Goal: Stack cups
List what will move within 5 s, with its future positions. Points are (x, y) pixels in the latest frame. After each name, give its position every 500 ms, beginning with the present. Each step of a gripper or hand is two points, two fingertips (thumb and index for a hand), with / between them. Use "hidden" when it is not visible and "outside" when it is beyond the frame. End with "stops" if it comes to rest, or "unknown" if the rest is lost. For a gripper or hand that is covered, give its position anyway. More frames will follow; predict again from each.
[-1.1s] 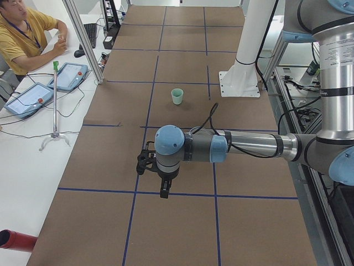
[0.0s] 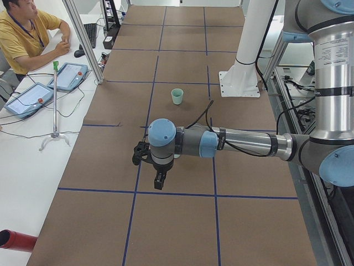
light green cup: (175, 150) (175, 150) (175, 150) (174, 149) (174, 149) (169, 134) (169, 114) (170, 93) (173, 86) (174, 88) (176, 91)
robot gripper: (158, 189)/(162, 178) (163, 171)/(166, 162) (167, 165)/(169, 157) (171, 160)/(172, 154) (175, 155)/(174, 151) (172, 139)/(171, 135) (173, 117)/(171, 114) (174, 95)/(172, 91) (176, 88)/(175, 85) (176, 91)/(175, 87) (175, 95)/(174, 90)

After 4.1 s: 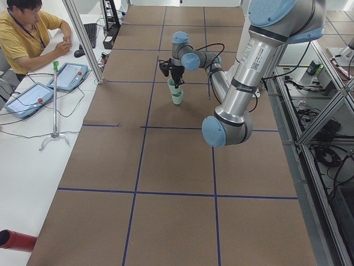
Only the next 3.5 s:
light green cup: (174, 86) (175, 89) (176, 91) (177, 94) hidden hidden (177, 94) (177, 94)
robot gripper: (177, 88)/(175, 85) (176, 92)/(175, 88) (175, 96)/(174, 90) (174, 101)/(174, 93) (163, 134)/(165, 128) (161, 174)/(165, 165) (161, 196)/(165, 186) (161, 199)/(165, 188)
human hand (person's right) on the left: (66, 41)/(71, 45) (65, 41)/(70, 45) (65, 41)/(70, 46) (64, 42)/(70, 46) (64, 42)/(70, 46) (62, 40)/(69, 45) (60, 39)/(69, 45) (59, 38)/(69, 45)

